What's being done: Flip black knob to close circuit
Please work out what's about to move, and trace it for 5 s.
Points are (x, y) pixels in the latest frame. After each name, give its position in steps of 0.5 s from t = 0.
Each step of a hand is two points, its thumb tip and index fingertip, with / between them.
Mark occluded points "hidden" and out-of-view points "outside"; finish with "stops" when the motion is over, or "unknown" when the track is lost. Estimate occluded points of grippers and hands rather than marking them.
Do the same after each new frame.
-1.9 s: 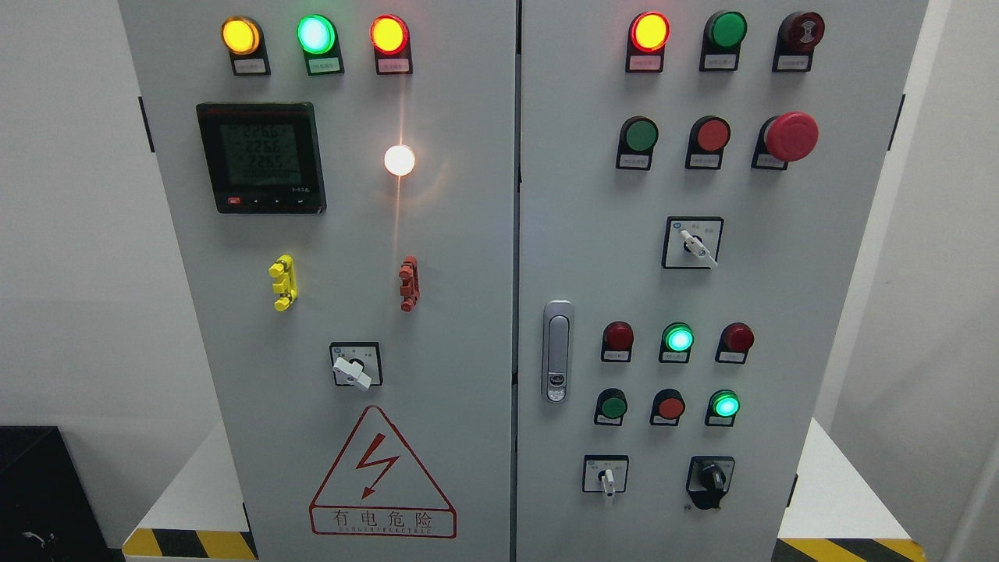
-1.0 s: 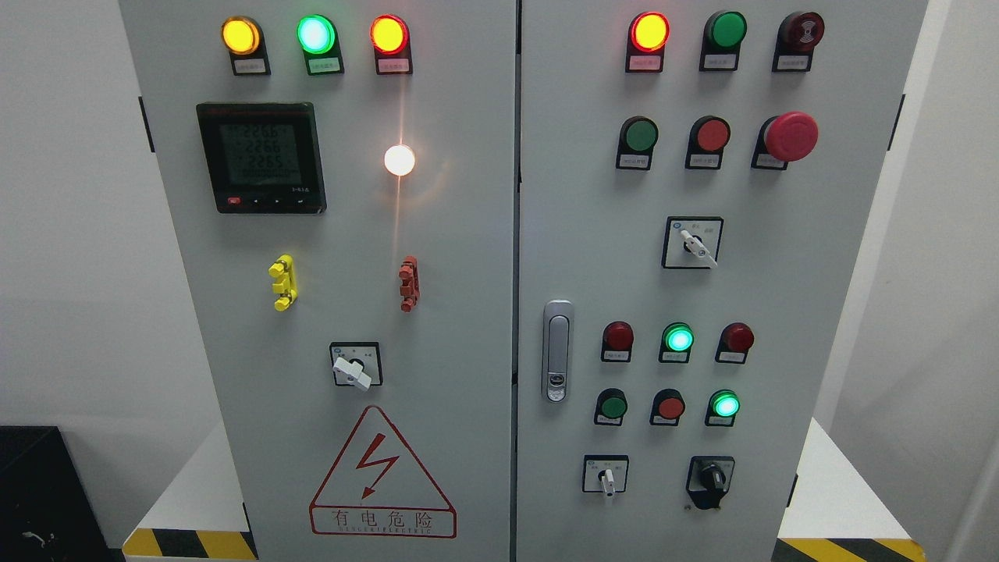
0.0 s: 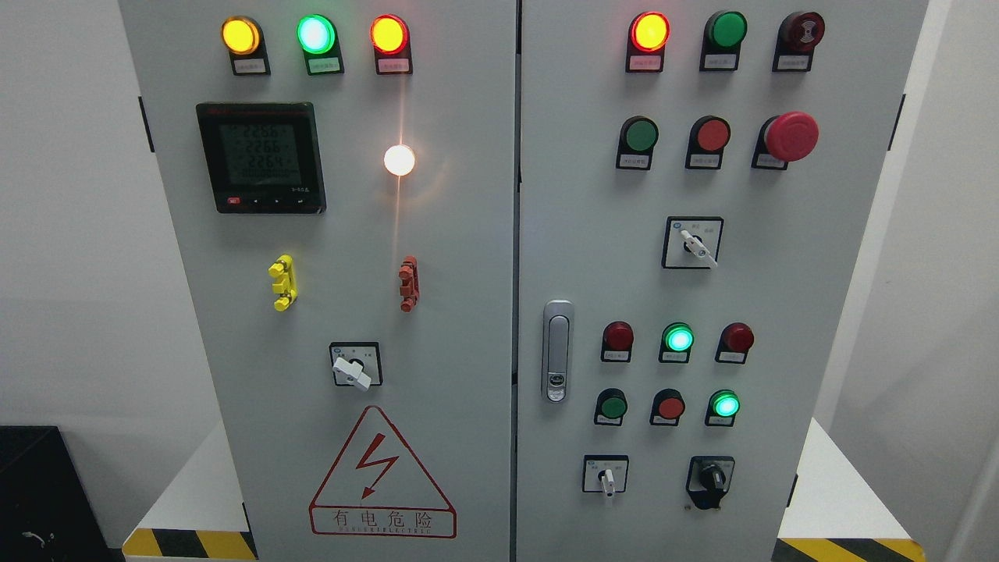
right robot hand: outside outside outside outside outside outside outside (687, 559)/(746, 553) (687, 545)/(744, 539) (687, 529)/(744, 524) (688, 517)/(744, 514)

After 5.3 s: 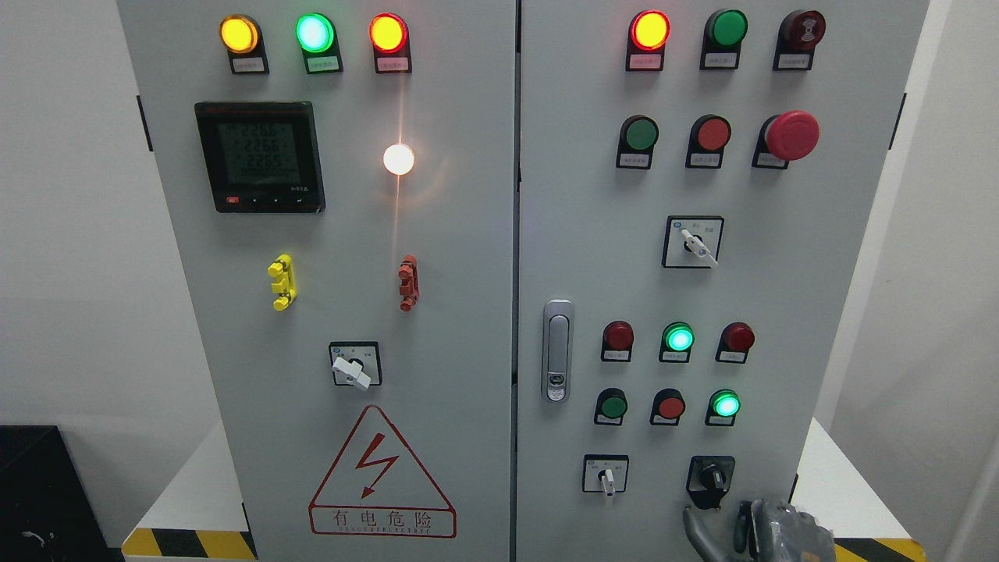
right robot hand: (688, 509)/(743, 507) (690, 501)/(745, 498) (693, 498)/(749, 495) (697, 499)/(755, 495) (701, 500)/(760, 495) (705, 500)/(764, 493) (710, 500)/(768, 493) stops

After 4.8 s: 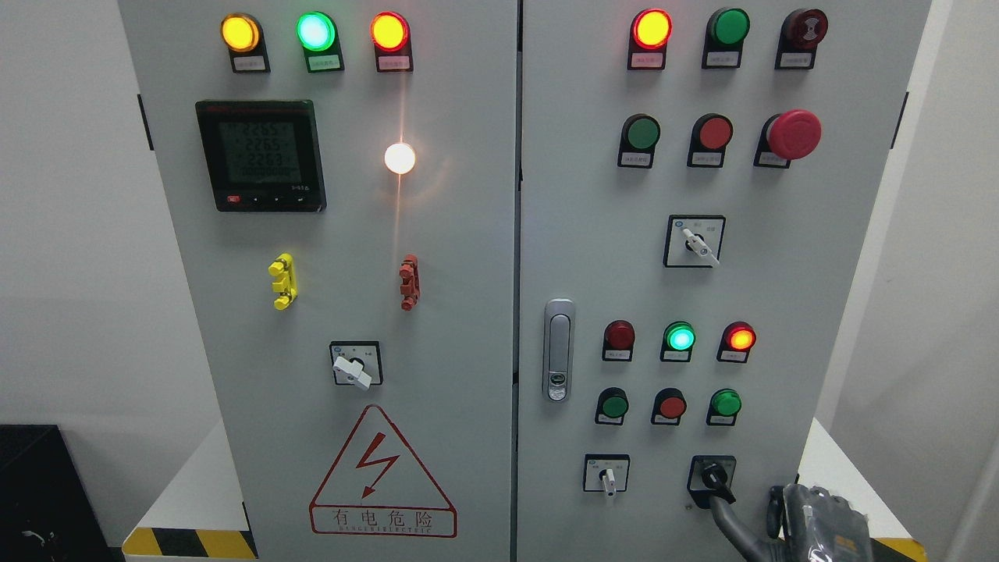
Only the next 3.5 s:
right robot hand: (716, 500)/(776, 493) (710, 498)/(768, 490) (703, 502)/(759, 493) (700, 521)/(754, 513) (700, 543)/(750, 537) (705, 560)/(752, 558) (733, 552)/(773, 559) (735, 554)/(759, 548)

